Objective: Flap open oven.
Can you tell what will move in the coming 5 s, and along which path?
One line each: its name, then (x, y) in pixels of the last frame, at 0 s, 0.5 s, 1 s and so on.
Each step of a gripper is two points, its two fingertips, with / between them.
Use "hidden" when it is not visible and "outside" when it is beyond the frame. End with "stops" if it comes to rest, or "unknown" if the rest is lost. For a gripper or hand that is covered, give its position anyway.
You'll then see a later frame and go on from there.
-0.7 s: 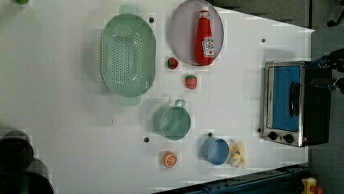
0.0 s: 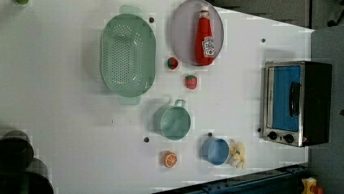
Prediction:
blue oven door with black handle: (286, 99) (286, 99) (286, 99) (286, 99) (286, 99) (286, 99) (286, 99) (285, 99) (281, 98) (272, 98) (261, 98)
robot gripper: (341, 111)/(341, 114) (330, 109)/(330, 113) (320, 108)/(320, 112) (312, 104)/(312, 108) (308, 103)/(308, 106) (302, 103)/(302, 106) (298, 100)/(298, 103) (293, 99)/(293, 102) (284, 98)/(284, 101) (269, 97)/(269, 101) (254, 97)/(254, 101)

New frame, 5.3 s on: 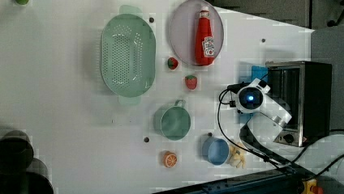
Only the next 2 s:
robot gripper: (247, 97)/(247, 101) (240, 96)/(240, 99) (255, 89)/(255, 93) (297, 81)/(298, 86) outside

